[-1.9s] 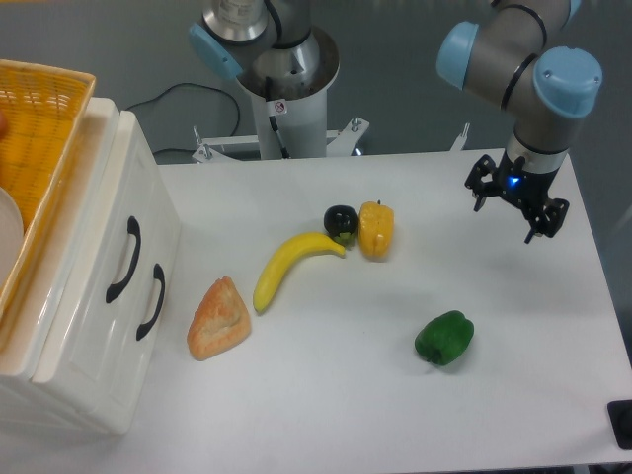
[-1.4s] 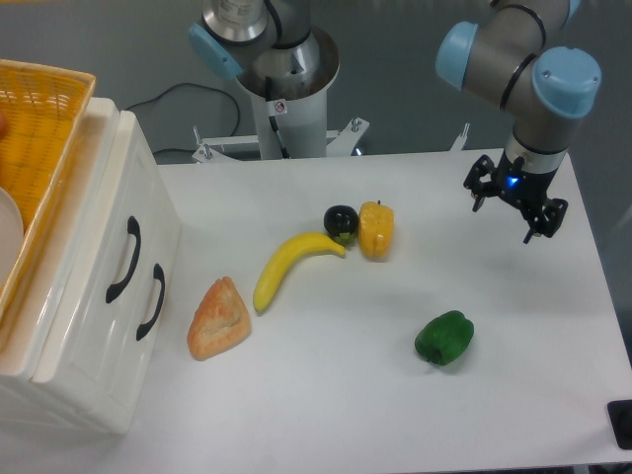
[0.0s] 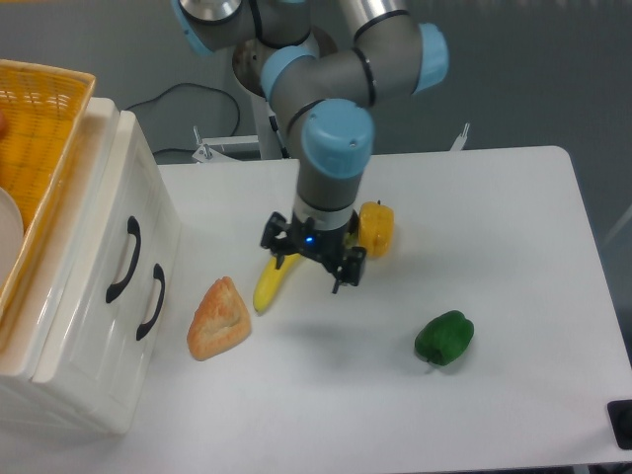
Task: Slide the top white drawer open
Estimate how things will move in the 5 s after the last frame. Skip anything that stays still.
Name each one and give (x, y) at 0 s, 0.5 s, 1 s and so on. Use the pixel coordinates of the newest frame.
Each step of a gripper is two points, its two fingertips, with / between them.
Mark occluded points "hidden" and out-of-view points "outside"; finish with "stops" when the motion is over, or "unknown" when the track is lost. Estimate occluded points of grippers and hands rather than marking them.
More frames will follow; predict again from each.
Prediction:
gripper: (332, 287)/(280, 264) (293, 291)/(238, 274) (249, 286)/(192, 268) (235, 279)/(176, 263) (213, 270)/(153, 253) (202, 266)/(143, 249) (200, 268)/(142, 250) (196, 270)/(138, 252) (190, 271)/(133, 253) stops

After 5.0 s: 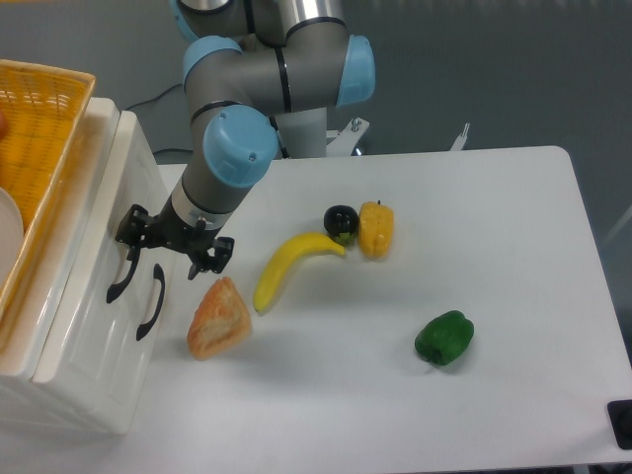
white top drawer with black handle: (97, 261) (98, 261) (99, 261) (101, 261) (102, 262) (104, 263) (106, 264) (108, 264) (109, 265) (111, 265) (114, 265)
gripper: (190, 273)/(135, 255) (186, 272)/(133, 254) (184, 271)/(135, 253) (180, 270)/(140, 256) (179, 269)/(142, 256) (179, 268)/(144, 256) (176, 267)/(150, 258) (172, 265)/(154, 259) (173, 264)/(158, 258) (172, 263)/(161, 260) (174, 263)/(165, 260)

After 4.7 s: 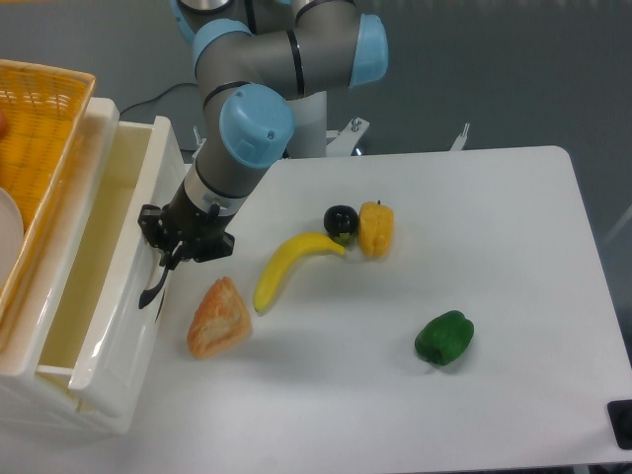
white top drawer with black handle: (112, 265) (117, 265) (121, 266) (130, 267) (138, 268) (146, 269) (155, 270) (168, 274) (160, 267) stops
gripper: (172, 263)/(163, 260) (180, 264)/(171, 261) (194, 266)/(186, 264) (212, 269)/(203, 266) (230, 270)/(221, 268) (248, 270)/(239, 268) (269, 272)/(260, 270) (284, 274)/(274, 272) (309, 275)/(255, 260) (318, 274)/(262, 260) (341, 271)/(284, 258)

